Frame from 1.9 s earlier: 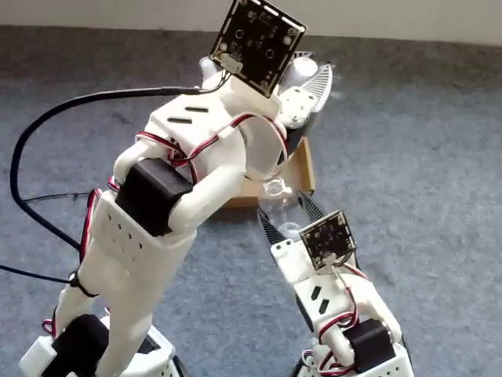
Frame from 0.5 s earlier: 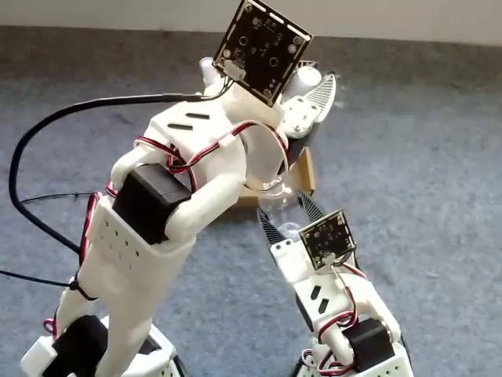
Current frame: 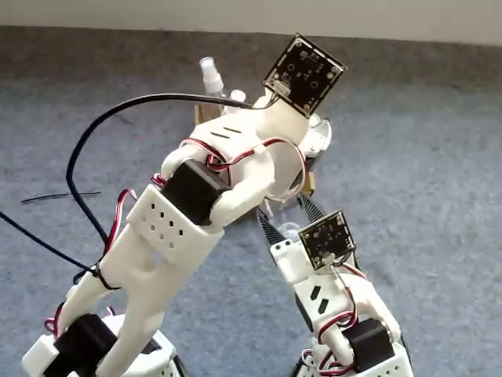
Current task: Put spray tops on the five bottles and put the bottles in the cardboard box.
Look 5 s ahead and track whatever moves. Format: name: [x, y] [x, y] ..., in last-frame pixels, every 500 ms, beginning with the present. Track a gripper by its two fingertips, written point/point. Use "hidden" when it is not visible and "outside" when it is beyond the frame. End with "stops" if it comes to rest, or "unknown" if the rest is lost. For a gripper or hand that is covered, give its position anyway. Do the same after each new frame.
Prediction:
clear plastic bottle: [282, 211] [283, 207] [288, 198] [292, 191] [292, 191] [291, 190] [291, 190] [291, 190] [292, 190] [289, 180] [278, 158]
white spray top: [307, 132] [292, 152] [286, 139] [281, 128] [282, 138] [289, 154] [289, 153] [291, 152] [293, 152] [289, 139] [282, 107]
left gripper: [317, 115]/[328, 119] [298, 136]/[309, 141] [278, 130]/[305, 140] [262, 125]/[301, 139] [255, 124]/[301, 142] [243, 120]/[299, 142] [236, 107]/[290, 128] [239, 100]/[294, 121] [229, 104]/[283, 122] [196, 120]/[249, 137] [196, 154]/[249, 184]
right gripper: [258, 207]/[299, 192] [258, 209]/[299, 188] [264, 198]/[306, 178] [269, 190]/[311, 170] [269, 189]/[312, 170] [267, 187]/[310, 169] [269, 184]/[310, 169] [269, 182]/[310, 169] [270, 181]/[313, 170] [267, 171]/[311, 162] [255, 152]/[300, 140]

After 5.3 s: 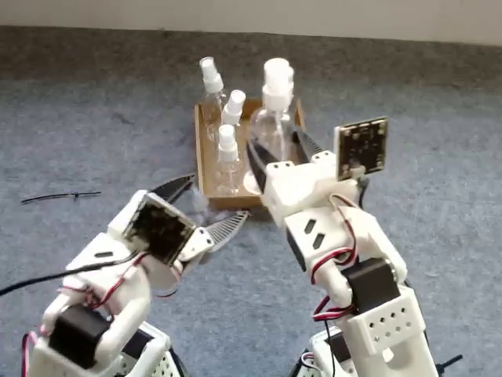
clear plastic bottle: [271, 145] [278, 154] [284, 163] [287, 166] [278, 144] [278, 151] [279, 153] [279, 153] [282, 153] [283, 152] [287, 156]
white spray top: [277, 87] [282, 98] [286, 109] [288, 115] [277, 102] [275, 115] [276, 120] [276, 120] [281, 120] [283, 119] [289, 123]
left gripper: [195, 174]/[249, 212] [202, 173]/[255, 208] [209, 172]/[262, 204] [197, 170]/[250, 196] [108, 170]/[162, 176] [115, 169]/[166, 175] [120, 168]/[171, 177] [120, 168]/[171, 177] [122, 170]/[173, 178] stops
right gripper: [249, 140]/[294, 126] [255, 147]/[300, 135] [262, 154]/[306, 144] [265, 155]/[308, 148] [260, 133]/[297, 128] [259, 144]/[295, 138] [261, 148]/[296, 141] [261, 148]/[296, 141] [264, 147]/[298, 141] [266, 146]/[300, 141] [269, 148]/[303, 143]

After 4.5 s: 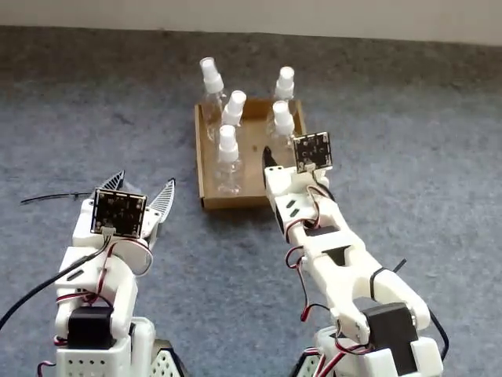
clear plastic bottle: [283, 152] [287, 156] [288, 161] [287, 167] stops
white spray top: [283, 119] [289, 123] [291, 130] [289, 139] hidden [292, 137] stops
left gripper: [124, 170]/[174, 178] [124, 170]/[174, 178] [124, 170]/[174, 178] [124, 170]/[174, 178] [122, 171]/[173, 178] [113, 177]/[161, 182] [99, 208]/[128, 211] [89, 236]/[102, 237] [94, 255]/[105, 256] [96, 263]/[106, 263] [96, 263]/[106, 263]
right gripper: [266, 146]/[300, 141] [269, 148]/[303, 143] [273, 141]/[307, 136] [275, 115]/[310, 112] [281, 104]/[314, 100] [298, 145]/[317, 139] [312, 183]/[328, 180] [323, 219]/[336, 219] [324, 248]/[336, 248] [325, 260]/[336, 259] [325, 260]/[336, 259]

